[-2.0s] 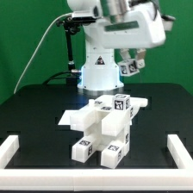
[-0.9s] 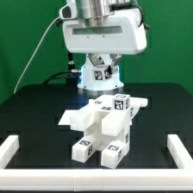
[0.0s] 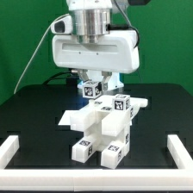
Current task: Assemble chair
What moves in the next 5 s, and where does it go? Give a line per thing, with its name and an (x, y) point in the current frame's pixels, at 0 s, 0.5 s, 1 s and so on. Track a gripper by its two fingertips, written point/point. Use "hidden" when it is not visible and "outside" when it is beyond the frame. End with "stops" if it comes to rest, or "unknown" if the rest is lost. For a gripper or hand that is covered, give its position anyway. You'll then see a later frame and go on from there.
white tagged cube nut: (92, 90) (93, 93) (91, 95) (91, 97) stops
gripper: (90, 88)/(100, 89) (91, 91)/(101, 92) (89, 94)/(100, 96) (89, 95)/(101, 97) (83, 94)/(107, 98) (83, 94)/(107, 98) (78, 88)/(103, 88) (81, 95)/(106, 97) (87, 96)/(98, 97) stops

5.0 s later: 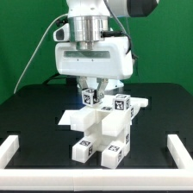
white tagged cube nut: (91, 98) (93, 99) (93, 99) (93, 99) (93, 99) (93, 98) (97, 100) stops
white chair assembly: (109, 126) (110, 127) (110, 127) (110, 127) (110, 127) (111, 127) (114, 128) stops
gripper: (88, 96)/(97, 97) (93, 97)/(93, 99) (92, 96)/(100, 100) (80, 97)/(106, 97) (81, 97)/(104, 96) (87, 97)/(97, 97) (95, 97)/(97, 99) (96, 97)/(97, 101) (90, 96)/(112, 98) (85, 98)/(113, 99) (94, 98)/(104, 99)

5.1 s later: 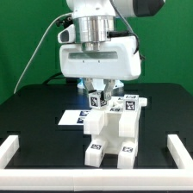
white tagged cube nut: (98, 100) (100, 102) (101, 102) (101, 102) (101, 102) (101, 103) (102, 103) (102, 103) (102, 103) (101, 103) (100, 103)
white chair assembly: (115, 128) (117, 129) (118, 129) (118, 129) (118, 129) (119, 129) (119, 130) (119, 130) (119, 130) (118, 130) (117, 129)
gripper: (94, 98)/(104, 99) (100, 99)/(102, 101) (102, 99)/(102, 103) (95, 99)/(117, 102) (91, 100)/(118, 101) (100, 100)/(109, 101) (103, 100)/(106, 103) (101, 99)/(107, 104) (88, 101)/(114, 103) (85, 102)/(114, 102) (95, 101)/(105, 103)

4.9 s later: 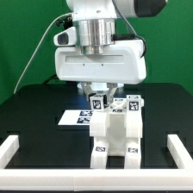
white chair assembly: (117, 129) (119, 130) (118, 131) (118, 131) (118, 131) (117, 132) (116, 132) (117, 133) stops
gripper: (94, 101)/(105, 103) (99, 102)/(103, 105) (102, 102)/(101, 105) (94, 101)/(114, 105) (89, 102)/(116, 104) (98, 103)/(107, 105) (102, 103)/(103, 106) (105, 103)/(100, 107) (109, 103)/(99, 108) (94, 101)/(107, 107) (88, 103)/(111, 107)

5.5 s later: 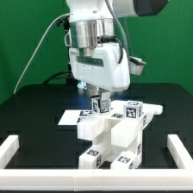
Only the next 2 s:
gripper: (96, 104)/(102, 107) (100, 104)/(98, 108) (105, 104)/(97, 107) (111, 103)/(94, 110) (112, 93)/(102, 101)

